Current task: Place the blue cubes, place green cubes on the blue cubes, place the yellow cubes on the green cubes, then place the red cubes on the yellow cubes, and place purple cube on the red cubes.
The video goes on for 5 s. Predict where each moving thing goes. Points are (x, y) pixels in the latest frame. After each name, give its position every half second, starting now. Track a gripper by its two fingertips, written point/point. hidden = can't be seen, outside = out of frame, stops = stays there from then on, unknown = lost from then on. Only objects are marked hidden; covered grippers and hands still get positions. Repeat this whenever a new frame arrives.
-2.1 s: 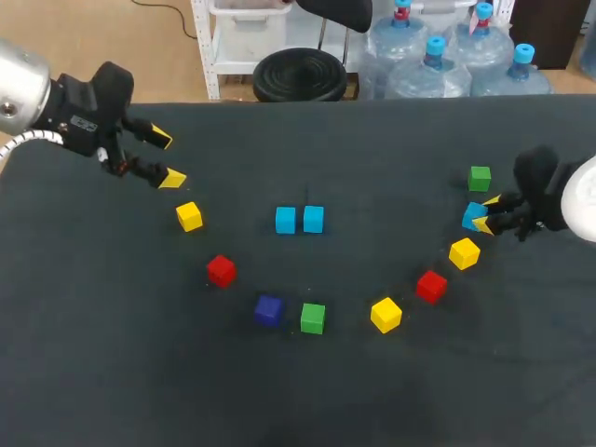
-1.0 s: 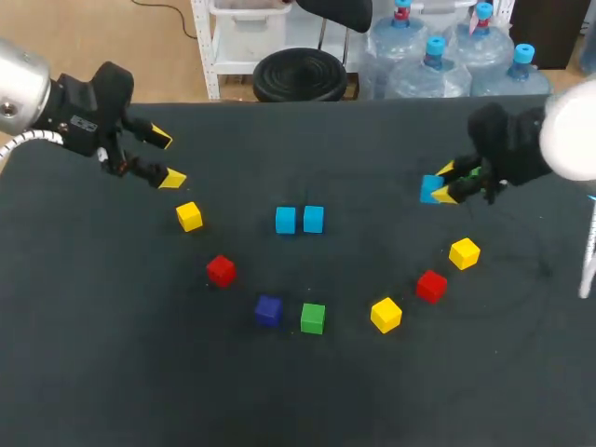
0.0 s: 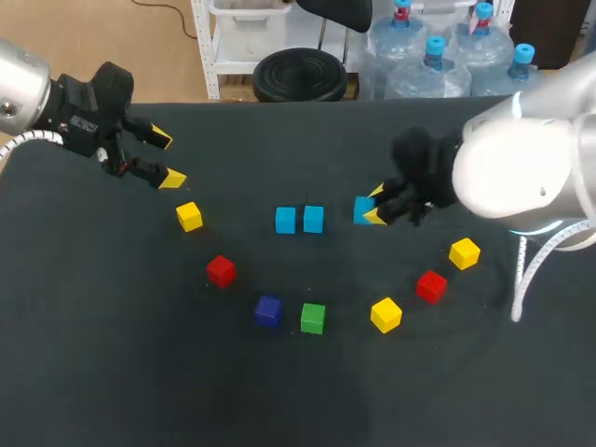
light blue cube: (364, 210) (353, 216) (342, 221) stops
robot's right gripper: (369, 217)/(372, 203) (353, 223)/(356, 209) (346, 227)/(348, 214) (347, 225)/(349, 212) (347, 226)/(349, 213) (347, 225)/(349, 212) (347, 225)/(349, 212) (346, 226)/(348, 213) (346, 225)/(348, 213) (346, 228)/(349, 211) (351, 222)/(357, 191)

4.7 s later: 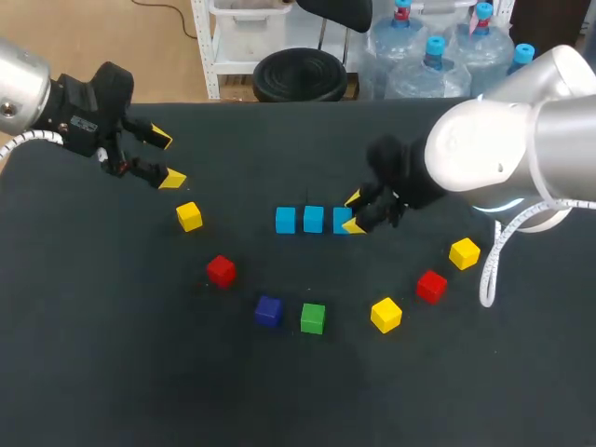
green cube: hidden (480, 179) (480, 179) (480, 179) (480, 179) (480, 179) (480, 179) (480, 179) (480, 179) (480, 179) (468, 174)
robot's right gripper: (347, 227)/(350, 209) (359, 215)/(369, 179) (404, 204)/(412, 170) (423, 196)/(429, 163) (423, 197)/(428, 163) (437, 193)/(443, 158) (483, 184)/(490, 147) (493, 186)/(493, 148) (492, 191)/(490, 156) (486, 192)/(484, 162) (480, 184)/(478, 172)

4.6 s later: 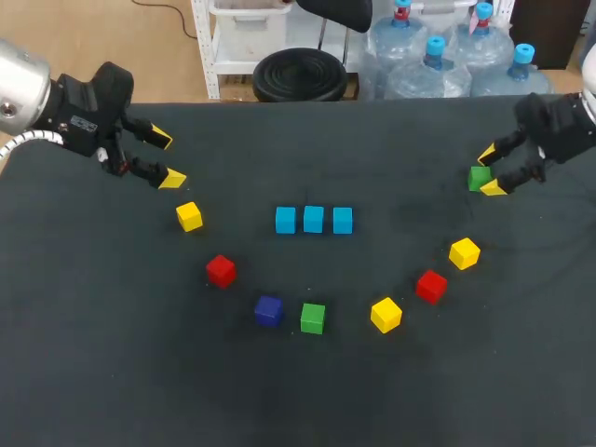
green cube: (480, 179) (465, 172) (450, 166) (435, 159) (383, 179) (348, 191) (332, 200) (326, 204) stops
robot's right gripper: (484, 190)/(482, 164) (480, 184)/(479, 172) (475, 173)/(474, 160) (435, 167)/(434, 154) (382, 186)/(382, 172) (348, 199)/(349, 185) (330, 209)/(331, 195) (326, 211)/(327, 197) stops

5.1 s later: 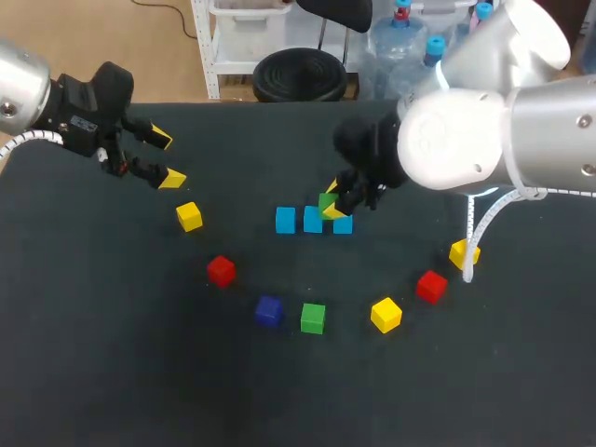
robot's left gripper: (168, 144)/(180, 180) (168, 144)/(180, 180) (168, 144)/(180, 180) (168, 144)/(180, 180) (168, 144)/(180, 180) (168, 144)/(180, 180) (168, 144)/(180, 180) (168, 144)/(180, 180) (168, 144)/(180, 180) (168, 144)/(180, 180) (183, 141)/(192, 180)
robot's right gripper: (329, 214)/(330, 200) (328, 214)/(330, 201) (327, 214)/(328, 201) (328, 214)/(329, 201) (328, 215)/(329, 200) (326, 214)/(328, 193) (345, 199)/(350, 162) (412, 190)/(411, 153) (454, 187)/(457, 150) (462, 190)/(464, 153) (462, 190)/(464, 153)

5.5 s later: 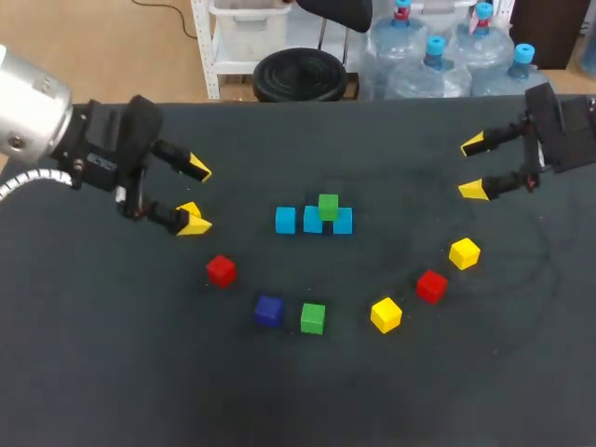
green cube: (313, 318) (313, 318) (313, 318) (313, 318) (313, 318) (313, 318) (313, 318) (314, 319) (310, 299) (288, 251) (276, 218)
robot's left gripper: (208, 178)/(207, 226) (236, 208)/(238, 258) (267, 241)/(261, 302) (288, 254)/(275, 313) (309, 268)/(297, 324) (315, 278)/(309, 335) (312, 290)/(309, 336) (310, 304)/(308, 324) (309, 288)/(308, 306) (282, 232)/(281, 249) (266, 200)/(264, 216)

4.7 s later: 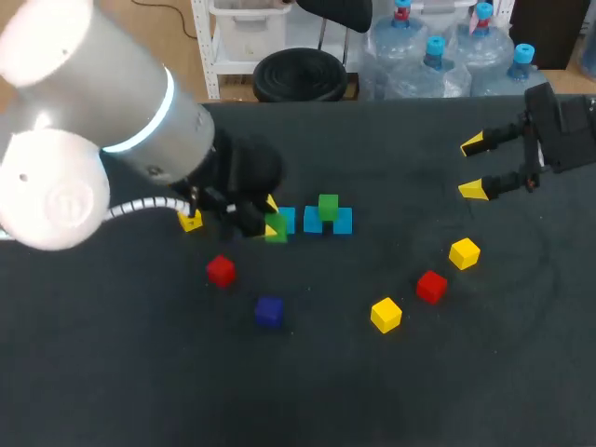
green cube: (276, 228) (276, 212) (283, 200) (295, 198) (299, 202) stops
robot's left gripper: (272, 213)/(271, 231) (267, 195)/(266, 211) (280, 185)/(278, 200) (291, 186)/(289, 200) (296, 189)/(295, 204) stops

